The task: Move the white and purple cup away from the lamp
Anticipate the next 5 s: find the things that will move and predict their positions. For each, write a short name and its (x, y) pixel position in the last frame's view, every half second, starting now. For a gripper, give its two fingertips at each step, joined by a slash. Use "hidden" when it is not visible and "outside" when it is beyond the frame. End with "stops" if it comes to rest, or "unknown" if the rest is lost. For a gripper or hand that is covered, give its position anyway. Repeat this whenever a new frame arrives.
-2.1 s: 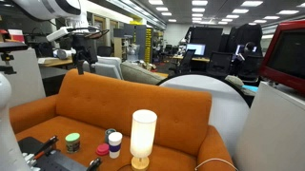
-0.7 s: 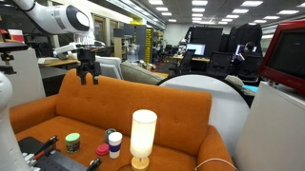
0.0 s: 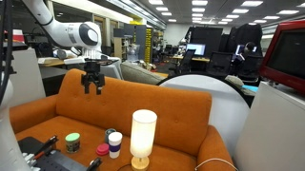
gripper: (100, 94)/(88, 93) (101, 95)/(90, 94) (109, 109)/(97, 106) (109, 114)/(97, 111) (109, 114)/(97, 111) (110, 122)/(97, 119) (110, 126)/(97, 123) (110, 126)/(98, 123) (113, 133)/(101, 130) (116, 136)/(104, 133) (117, 138)/(105, 136)

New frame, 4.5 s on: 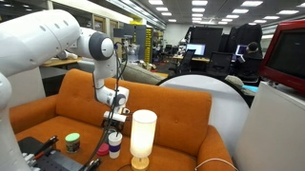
white cup with purple sleeve: (115, 145) (115, 145) (116, 145) (117, 145) (117, 138) (111, 132) (100, 132) (94, 138) (87, 143) (85, 143) (84, 144)
gripper: (117, 136)/(105, 133) (117, 138)/(106, 136) (117, 139)/(108, 137) (115, 139)/(113, 138) (115, 132)/(114, 132) (107, 124)/(106, 124) (96, 126)/(94, 126) (90, 133)/(88, 133) (82, 138)/(81, 138) stops

